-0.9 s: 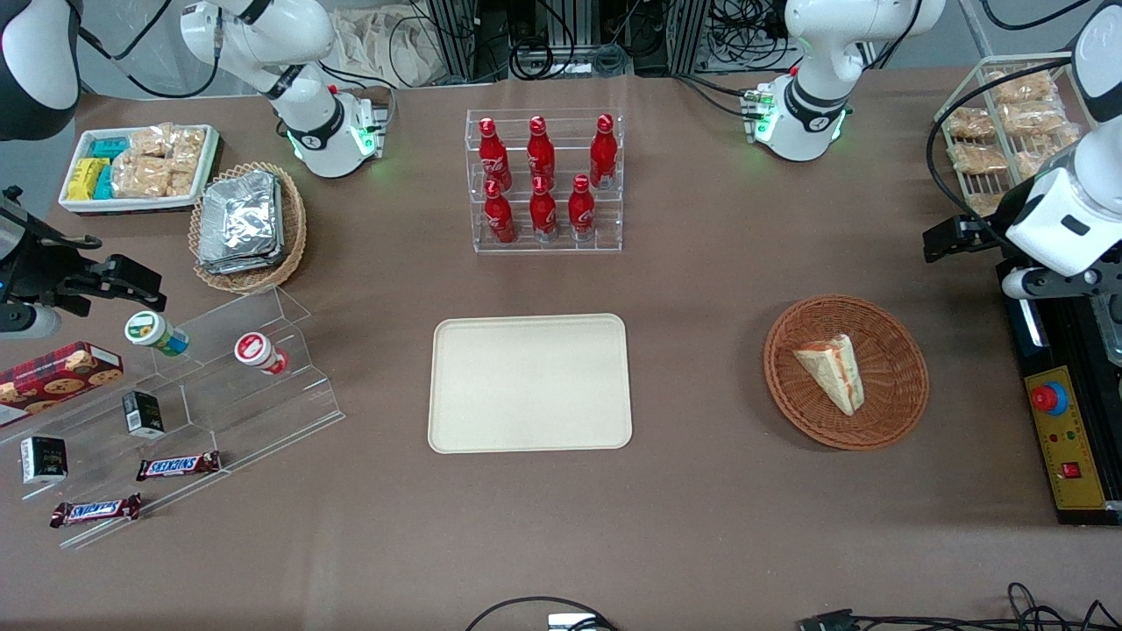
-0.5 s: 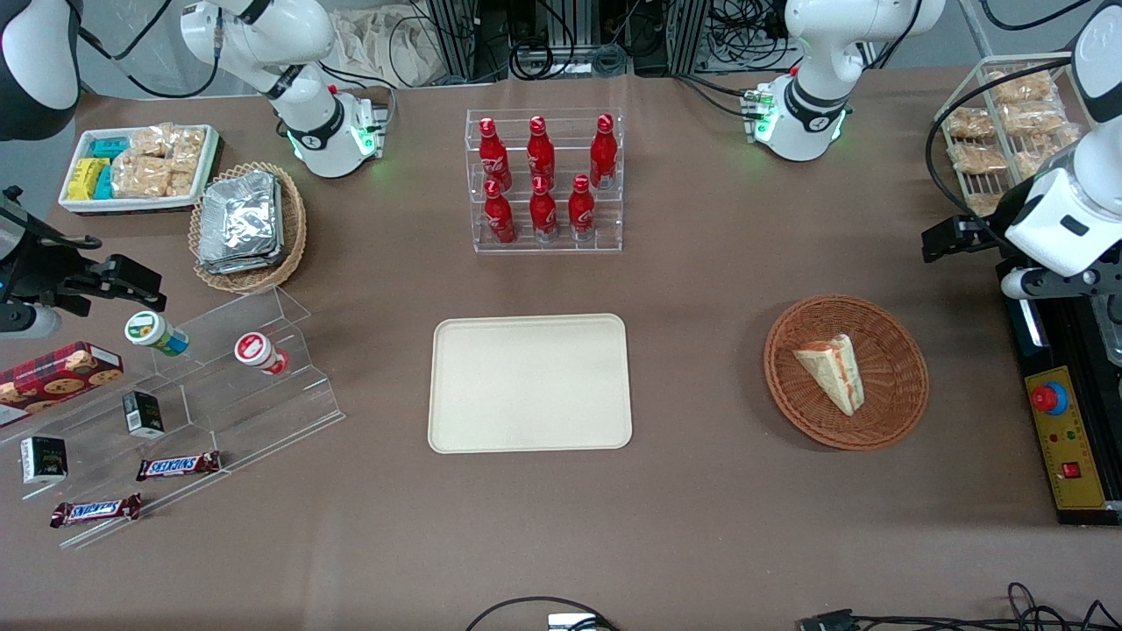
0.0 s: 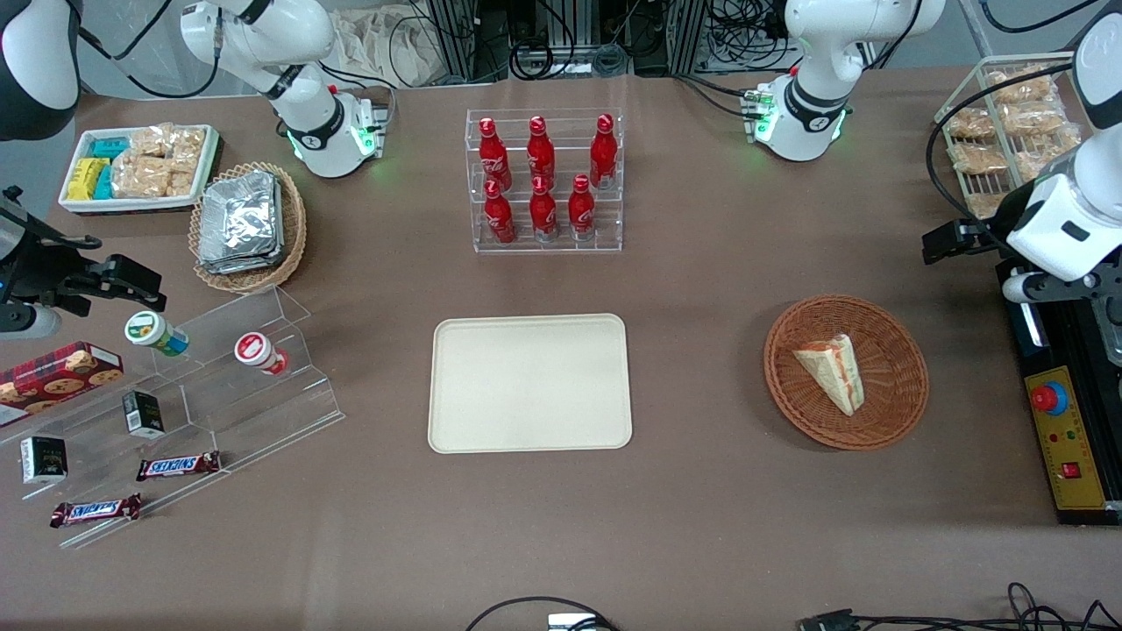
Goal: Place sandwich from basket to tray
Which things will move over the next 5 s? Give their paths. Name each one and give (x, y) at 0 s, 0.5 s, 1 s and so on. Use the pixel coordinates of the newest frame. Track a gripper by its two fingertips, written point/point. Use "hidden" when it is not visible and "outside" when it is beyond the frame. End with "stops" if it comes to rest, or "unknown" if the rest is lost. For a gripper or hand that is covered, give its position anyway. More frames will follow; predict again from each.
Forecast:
wrapped triangular sandwich: (833, 372) (833, 372) (833, 372) (833, 372) (833, 372) (832, 371) (810, 367) (796, 365) hidden hidden hidden
gripper: (928, 258)/(997, 251) (899, 284)/(958, 266) (868, 346)/(913, 319) (842, 378)/(879, 347) (818, 384)/(850, 353) (816, 376)/(837, 357) (819, 360)/(836, 353) (749, 366)/(761, 365) (666, 368)/(677, 369) (609, 361)/(620, 362) (593, 369)/(604, 370)

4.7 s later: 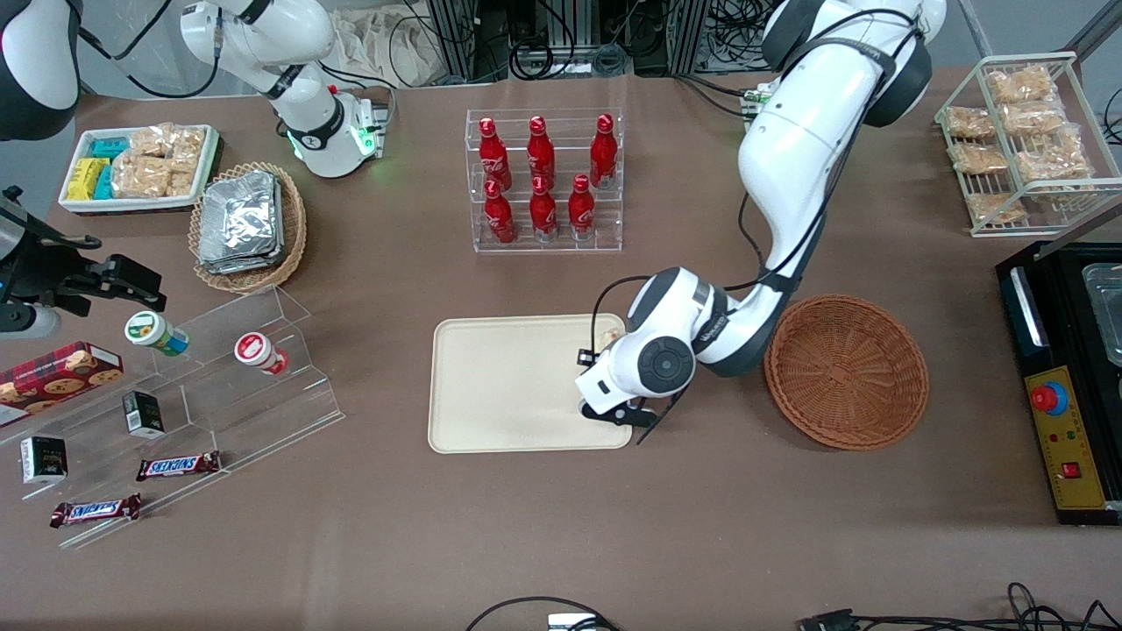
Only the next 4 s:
gripper: (598, 363)/(608, 364) (590, 369)/(610, 372) (584, 383)/(632, 388) (747, 363)/(807, 360) (907, 277)/(980, 269) (920, 270)/(990, 264) (927, 250)/(997, 245) (913, 246)/(984, 244) (916, 247)/(987, 244)

